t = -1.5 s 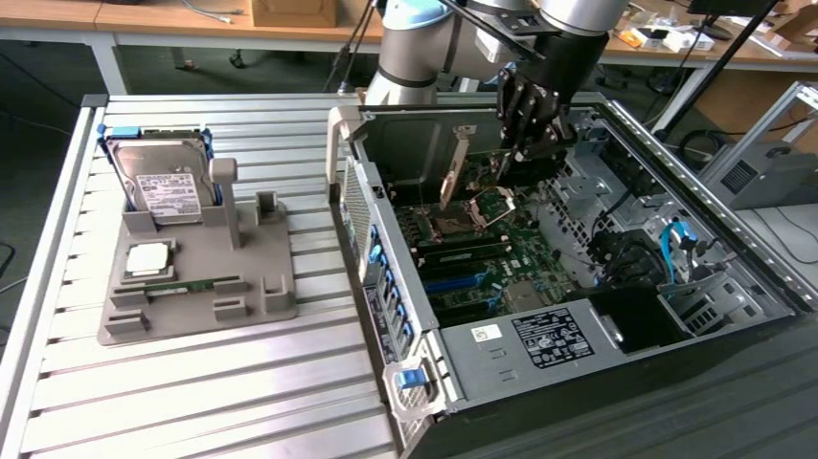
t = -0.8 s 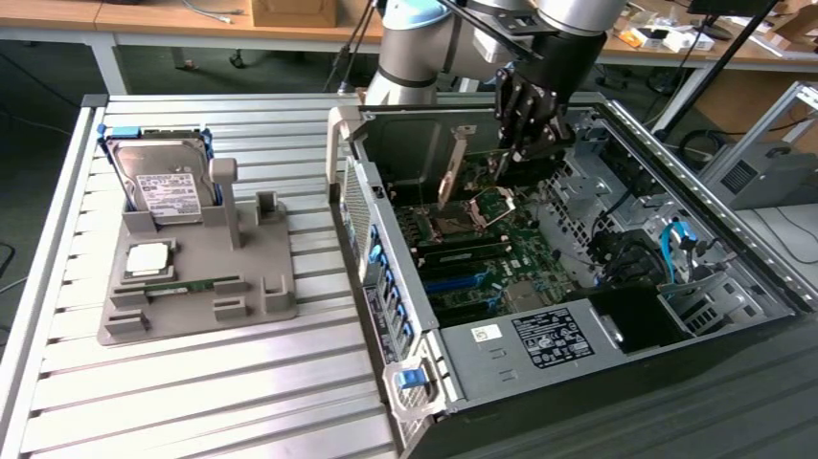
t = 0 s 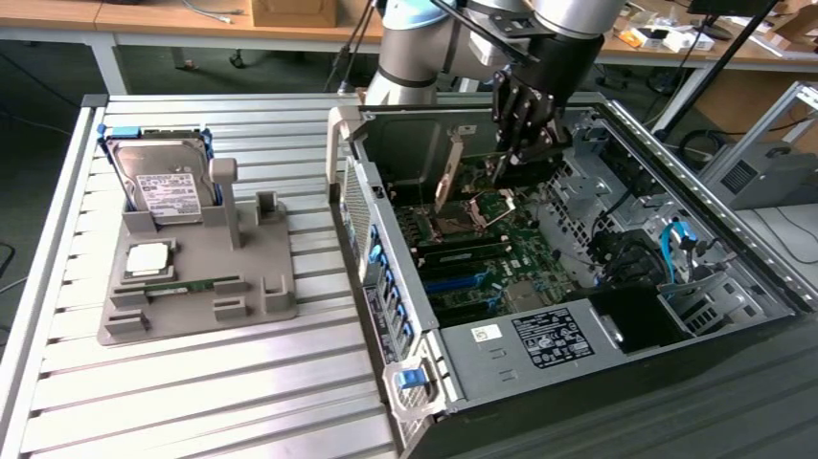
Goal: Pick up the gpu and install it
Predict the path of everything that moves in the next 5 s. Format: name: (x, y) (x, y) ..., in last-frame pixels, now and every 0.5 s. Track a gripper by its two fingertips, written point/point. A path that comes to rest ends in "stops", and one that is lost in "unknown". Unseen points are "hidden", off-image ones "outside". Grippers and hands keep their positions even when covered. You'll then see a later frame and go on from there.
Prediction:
green graphics card with black fan: (501, 171) (501, 171) (502, 172) (501, 174) (499, 175) (496, 176) (496, 177) (497, 181) (497, 185) stops
gripper: (500, 162)/(506, 172) (500, 163)/(506, 173) (502, 165)/(507, 175) (502, 167)/(508, 177) (500, 167)/(505, 177) (495, 168)/(500, 178) (495, 169)/(501, 179) (497, 173)/(502, 183) (498, 176)/(503, 187) stops

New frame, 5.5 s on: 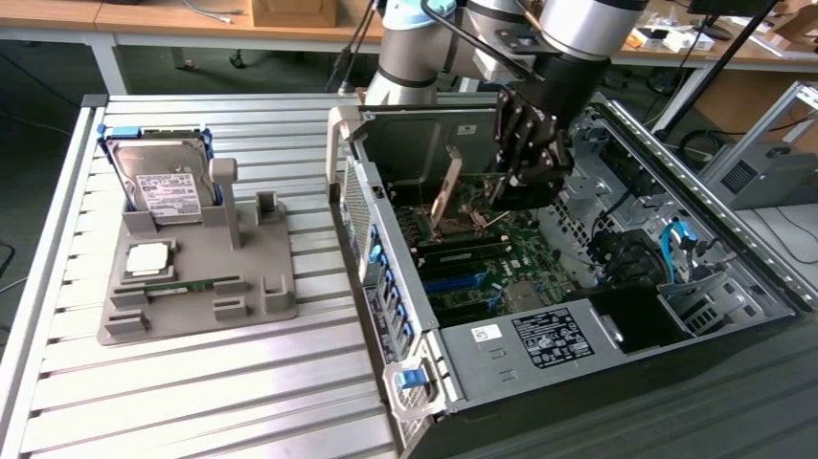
green graphics card with black fan: (498, 193) (499, 196) (500, 199) (500, 202) (501, 205) (501, 208) (500, 211) (499, 212) (498, 212) (496, 215) (494, 218)
gripper: (499, 183)/(505, 193) (499, 186)/(505, 196) (500, 189)/(506, 200) (501, 193)/(507, 203) (502, 196)/(508, 207) (503, 198)/(509, 209) (503, 201)/(509, 212) (501, 204)/(507, 215) (500, 205)/(506, 216) stops

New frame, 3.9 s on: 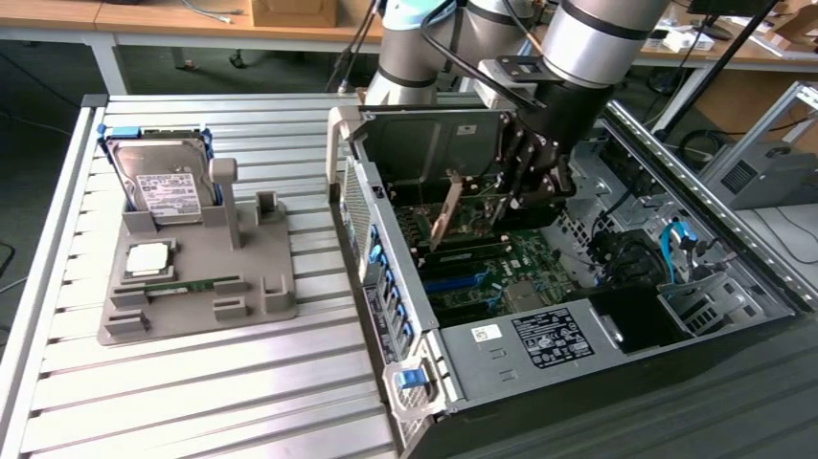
green graphics card with black fan: (498, 212) (496, 214) (494, 217) (492, 220) (490, 222) (489, 223) (487, 226) (485, 228) (484, 230) stops
gripper: (500, 204)/(506, 215) (498, 206)/(504, 217) (496, 208)/(502, 219) (495, 210)/(501, 221) (494, 212)/(499, 223) (492, 214)/(498, 225) (491, 216)/(496, 227) (489, 218)/(495, 229) (488, 221)/(494, 232) (486, 223)/(492, 234) (482, 225)/(488, 236)

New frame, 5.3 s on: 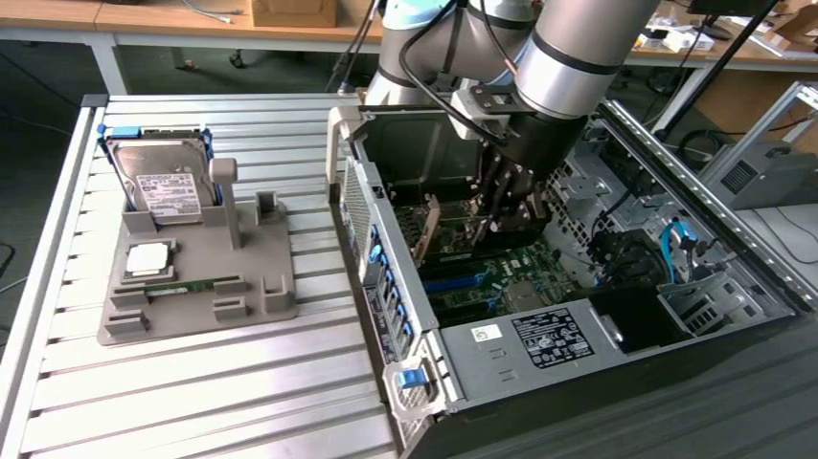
green graphics card with black fan: (479, 235) (476, 236) (473, 237) (472, 237) (471, 238) (470, 239) (469, 240) (468, 241) (465, 242) stops
gripper: (480, 226)/(486, 237) (477, 227)/(482, 239) (472, 229)/(478, 240) (471, 230)/(476, 241) (470, 230)/(476, 241) (469, 231)/(474, 242) (468, 232)/(473, 243) (467, 233)/(472, 244) (465, 234)/(470, 245) stops

